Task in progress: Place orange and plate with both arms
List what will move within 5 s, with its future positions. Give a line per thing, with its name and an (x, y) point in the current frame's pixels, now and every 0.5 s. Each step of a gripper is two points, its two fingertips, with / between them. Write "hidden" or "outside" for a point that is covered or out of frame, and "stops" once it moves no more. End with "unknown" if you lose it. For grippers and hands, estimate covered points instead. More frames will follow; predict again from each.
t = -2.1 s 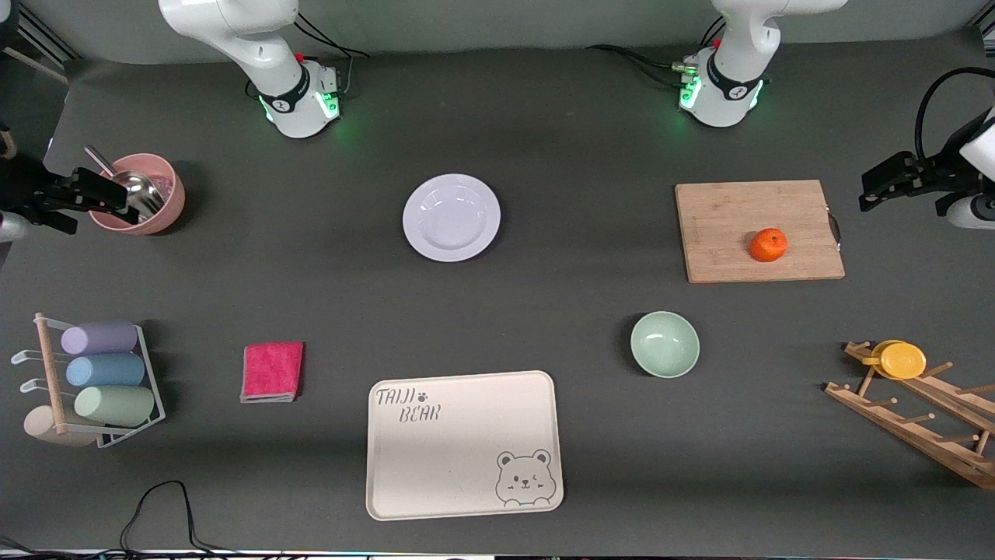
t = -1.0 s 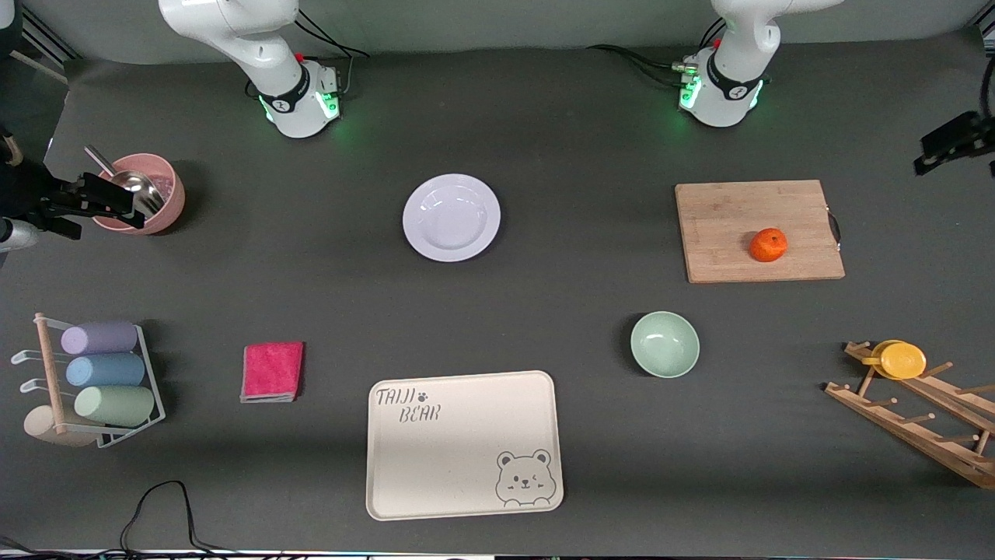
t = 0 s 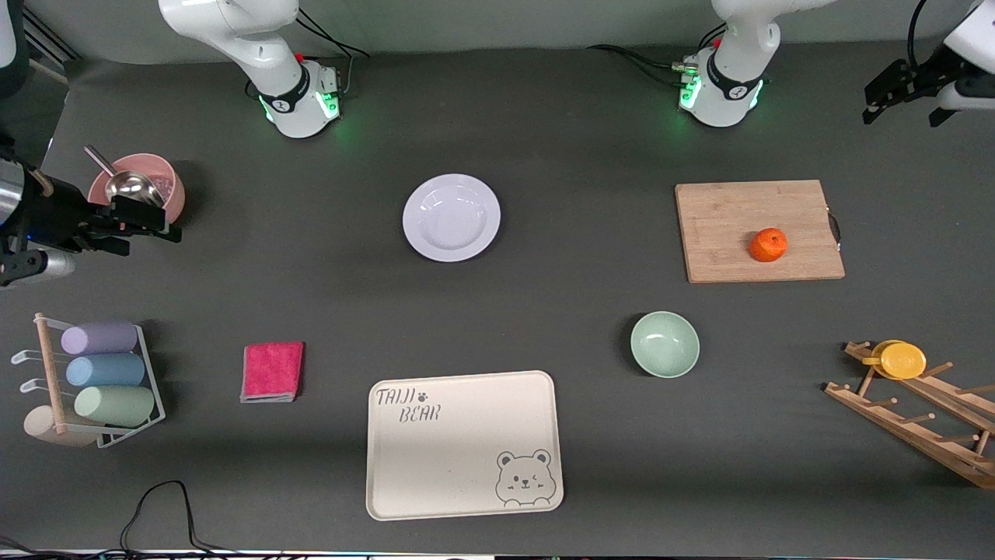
orange: (768, 244) (768, 244) (768, 244) (768, 244) (768, 244) (771, 245) (821, 227) (839, 184) (731, 160) (584, 146) (505, 169)
robot's left gripper: (867, 120)/(930, 122) (820, 171)/(873, 174) (788, 209)/(835, 214) (763, 231)/(806, 237) (752, 243)/(793, 249) (754, 246)/(786, 251) (791, 234)/(824, 238) (850, 175)/(894, 178) (700, 158)/(745, 155) (556, 148)/(596, 143) (466, 162)/(500, 155)
robot's right gripper: (131, 249)/(178, 236) (209, 263)/(239, 258) (285, 287)/(300, 290) (316, 277)/(327, 273) (321, 271)/(331, 265) (328, 278)/(338, 273) (310, 280)/(316, 273) (310, 281)/(316, 274) (316, 275)/(322, 266) (319, 271)/(325, 261) (322, 264)/(328, 254)

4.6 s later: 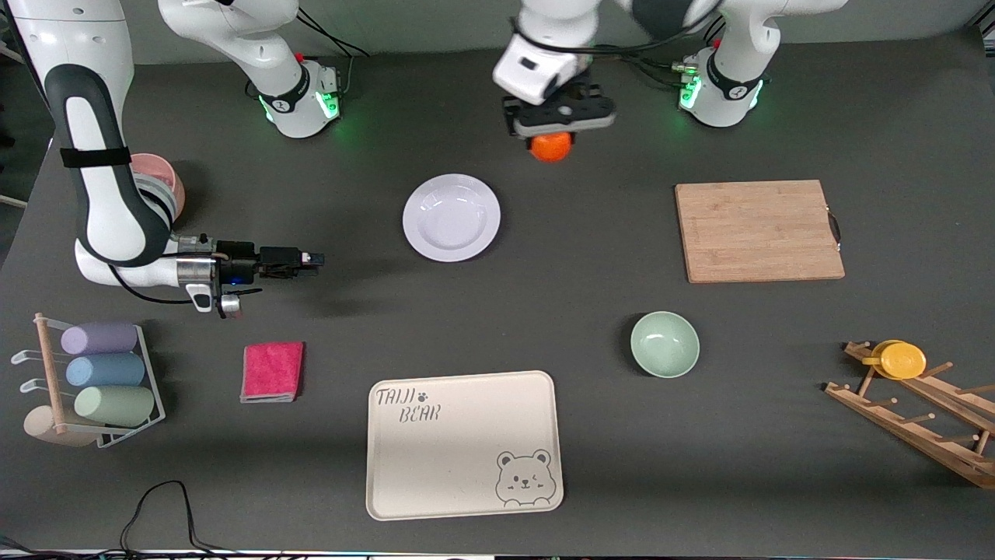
orange: (550, 143) (490, 178) (456, 202) (451, 210) (451, 214) (450, 215) (449, 215) (450, 214) (454, 212) (459, 210) (462, 208)
robot's left gripper: (527, 145)/(566, 140) (458, 178)/(491, 171) (440, 206)/(468, 201) (435, 214)/(462, 210) (432, 216)/(465, 211) (432, 211)/(472, 204) (508, 185)/(563, 177) (713, 201)/(778, 195) (832, 220)/(897, 217) (855, 236)/(921, 231) (863, 245)/(929, 240)
robot's right gripper: (319, 269)/(324, 260) (323, 262)/(330, 253) (332, 255)/(339, 247) (346, 246)/(352, 234) (363, 237)/(370, 225) (372, 234)/(379, 222) (385, 232)/(393, 216) (403, 229)/(411, 210) (414, 227)/(420, 208) (419, 222)/(423, 208) (421, 220)/(423, 210)

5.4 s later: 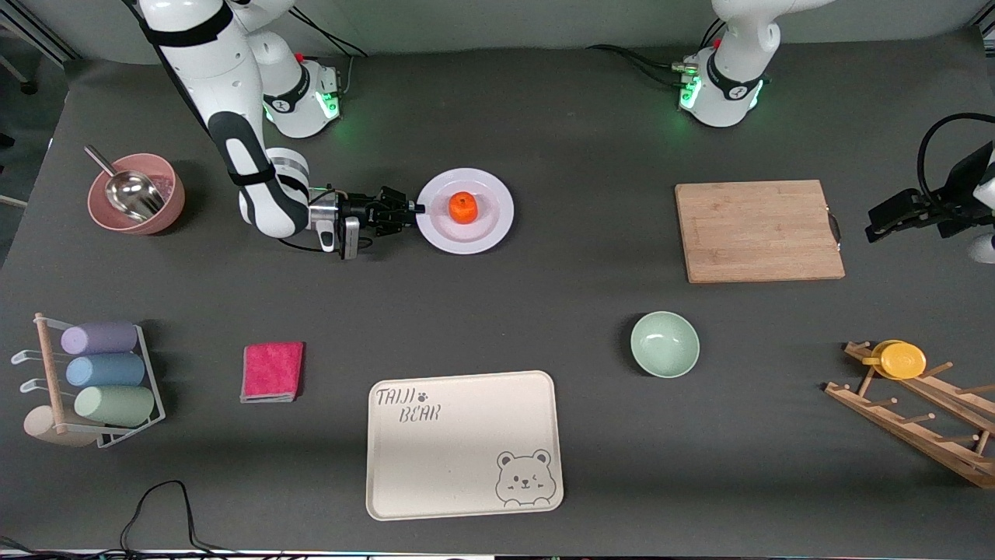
orange: (463, 207) (465, 203) (470, 198) (476, 195) (483, 193) (490, 193) (483, 236) (477, 316) (472, 392) (472, 420) (474, 434)
pale lavender plate: (465, 212) (467, 206) (469, 205) (471, 207) (475, 206) (480, 207) (472, 252) (465, 333) (460, 409) (459, 435) (462, 448)
robot's left gripper: (872, 236)/(940, 231) (884, 224)/(955, 222) (882, 221)/(954, 219) (865, 219)/(937, 220) (870, 220)/(943, 220) (870, 218)/(943, 220) (869, 216)/(941, 218) (869, 216)/(942, 219) (866, 216)/(938, 220) stops
robot's right gripper: (422, 219)/(425, 209) (424, 215)/(426, 209) (426, 210)/(427, 209) (427, 210)/(427, 209) (431, 207)/(431, 206) (434, 209)/(434, 209) (419, 250)/(418, 249) (406, 331)/(406, 330) (403, 404)/(403, 404) (405, 428)/(405, 427) (408, 440)/(408, 440)

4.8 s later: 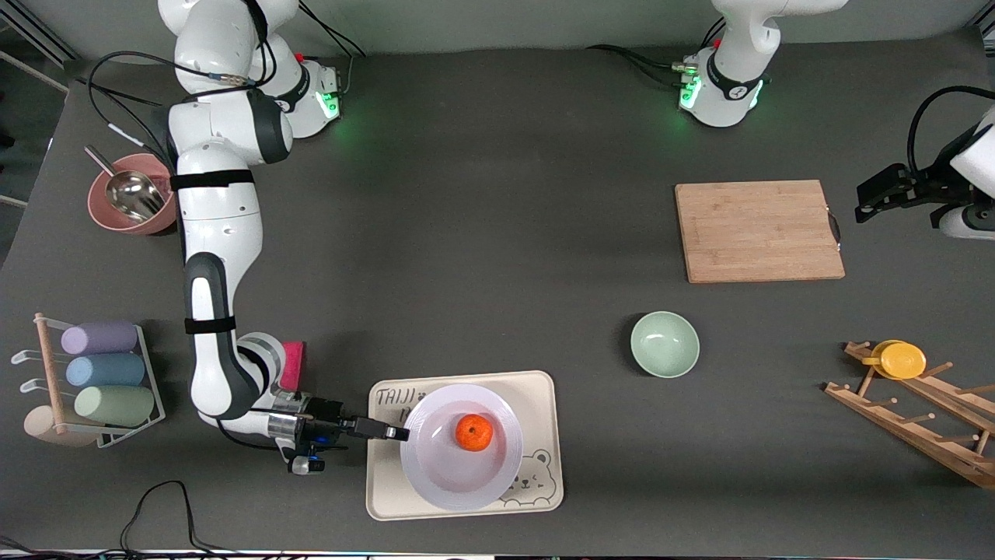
robot's right gripper: (409, 436)/(409, 436) (409, 439)/(409, 439) (410, 439)/(410, 437) (398, 446)/(400, 433) (360, 442)/(370, 425) (299, 408)/(326, 393) (206, 363)/(251, 350) (173, 324)/(225, 315) (145, 312)/(198, 306) (125, 290)/(179, 283) (155, 248)/(207, 235)

